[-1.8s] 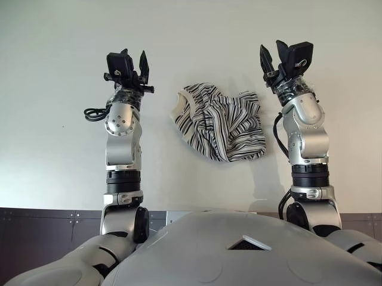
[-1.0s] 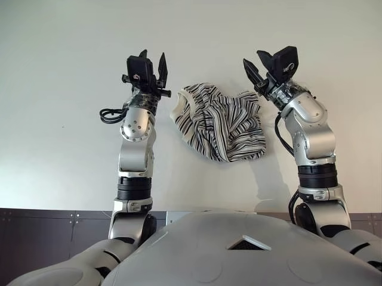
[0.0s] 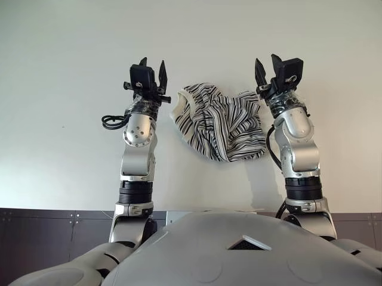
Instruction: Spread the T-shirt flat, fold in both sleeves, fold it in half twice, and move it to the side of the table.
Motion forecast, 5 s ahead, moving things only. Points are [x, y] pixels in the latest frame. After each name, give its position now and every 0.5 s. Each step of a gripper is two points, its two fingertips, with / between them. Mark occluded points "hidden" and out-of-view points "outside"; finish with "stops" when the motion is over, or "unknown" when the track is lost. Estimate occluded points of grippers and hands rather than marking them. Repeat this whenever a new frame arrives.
black and white striped T-shirt: [220, 123] [221, 132] [227, 145] [233, 155] [233, 155] [233, 154] [233, 154] [233, 154] [237, 152] [248, 148] [259, 143]
left gripper: [146, 57]/[163, 60] [209, 124]/[213, 138] [213, 133]/[215, 147] [216, 140]/[217, 154] [213, 125]/[216, 140] [195, 87]/[204, 101] [184, 74]/[196, 87] [200, 100]/[208, 114] [208, 112]/[213, 126] [203, 102]/[209, 116] [198, 92]/[205, 106]
right gripper: [257, 58]/[272, 54] [231, 131]/[235, 117] [230, 122]/[234, 112] [229, 118]/[233, 110] [230, 117]/[234, 111] [238, 110]/[239, 106] [237, 117]/[238, 111] [229, 123]/[232, 116] [236, 128]/[240, 121] [267, 134]/[270, 128] [299, 140]/[299, 134]

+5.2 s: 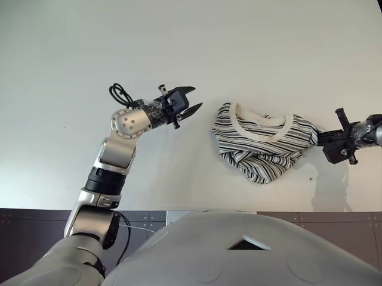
black and white striped T-shirt: [263, 141] [262, 140] [260, 139] [248, 130] [230, 82] [218, 46] [203, 80] [208, 99] [212, 114] [212, 115] [205, 117]
left gripper: [196, 88]/[203, 102] [207, 100]/[211, 113] [218, 112]/[220, 123] [211, 99]/[211, 103] [192, 72]/[193, 76] outside outside outside [161, 31]/[164, 34] [142, 15]/[153, 16] [142, 88]/[147, 98]
right gripper: [311, 142]/[311, 136] [308, 134]/[308, 129] [304, 127]/[305, 122] [295, 122]/[295, 117] [287, 118]/[288, 112] outside outside outside [272, 63]/[270, 53] [261, 60]/[267, 51] [273, 78]/[279, 69]

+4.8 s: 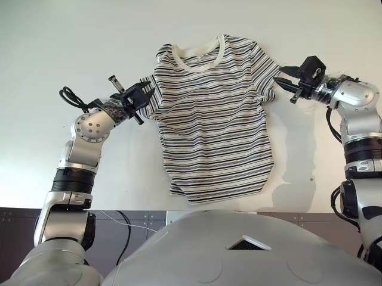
black and white striped T-shirt: [212, 116] [195, 117] [191, 117] [197, 120] [203, 122] [207, 122] [209, 110] [210, 99] stops
left gripper: [151, 81]/[156, 88] [128, 99]/[133, 114] [124, 101]/[130, 115] [124, 102]/[130, 117] [131, 101]/[137, 116] [129, 75]/[135, 84] [154, 63]/[158, 73] [170, 46]/[173, 56] [175, 127]/[178, 134] [177, 151]/[178, 159] [175, 150]/[176, 157]
right gripper: [273, 78]/[279, 69] [274, 78]/[280, 69] [249, 85]/[253, 74] [261, 98]/[264, 88] [272, 96]/[276, 86] [273, 81]/[278, 70] [264, 71]/[268, 59] [264, 41]/[270, 29] [257, 162]/[261, 144] [242, 187]/[248, 167] [242, 177]/[248, 156]

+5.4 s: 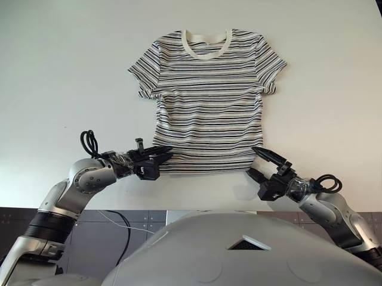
black and white striped T-shirt: [208, 100] [208, 99] [208, 99] [207, 99] [207, 98] [213, 109] [220, 122] stops
left gripper: [173, 148]/[174, 154] [171, 145]/[172, 152] [170, 145]/[170, 151] [171, 140]/[172, 147] [171, 142]/[171, 148] [172, 156]/[173, 162] [167, 157]/[168, 162] [150, 116]/[151, 121] [139, 83]/[139, 88] [145, 79]/[147, 85] [142, 72]/[144, 77]
right gripper: [245, 169]/[251, 147] [254, 149]/[267, 127] [270, 128]/[288, 106] [249, 146]/[254, 125] [246, 152]/[253, 132] [254, 178]/[256, 157] [275, 176]/[280, 154] [293, 123]/[310, 102] [306, 81]/[332, 61] [299, 81]/[324, 59] [294, 82]/[320, 61]

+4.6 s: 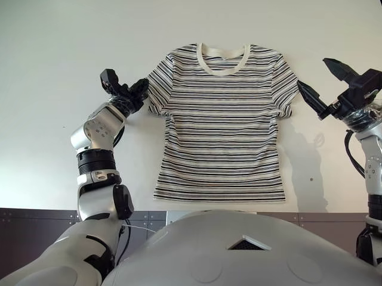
left gripper: [147, 79]/[148, 84] [141, 70]/[142, 75] [151, 66]/[153, 69] [172, 67]/[175, 70] [137, 69]/[143, 74] [154, 83]/[159, 89] [170, 97]/[175, 104] [174, 99]/[179, 105] [177, 98]/[182, 104] [180, 98]/[184, 104] [173, 98]/[177, 104]
right gripper: [297, 80]/[323, 59] [294, 82]/[319, 62] [288, 85]/[313, 66] [283, 90]/[307, 72] [288, 98]/[312, 83] [290, 92]/[304, 82] [292, 86]/[295, 80] [291, 85]/[293, 81] [295, 78]/[298, 74] [262, 69]/[264, 64] [263, 83]/[267, 78]

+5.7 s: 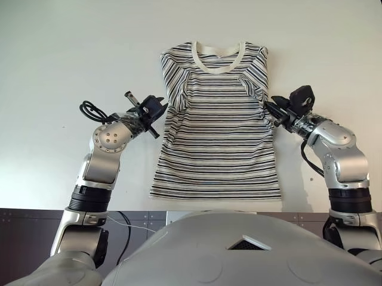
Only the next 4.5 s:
black and white striped T-shirt: [216, 123] [216, 123] [216, 123] [216, 124] [217, 124] [217, 124] [217, 124] [217, 124] [219, 127] [223, 137]
left gripper: [164, 98]/[168, 103] [162, 117]/[165, 123] [162, 137]/[163, 144] [163, 159]/[161, 166] [163, 180]/[159, 188] [165, 188]/[160, 196] [168, 187]/[163, 194] [169, 186]/[164, 194] [167, 189]/[163, 195] [161, 201]/[158, 206]
right gripper: [264, 102]/[271, 97] [258, 113]/[264, 106] [257, 123]/[262, 116] [260, 134]/[264, 125] [262, 144]/[267, 135] [268, 167]/[269, 156] [276, 198]/[271, 184] [268, 200]/[265, 187] [277, 198]/[271, 193] [289, 210]/[285, 205]

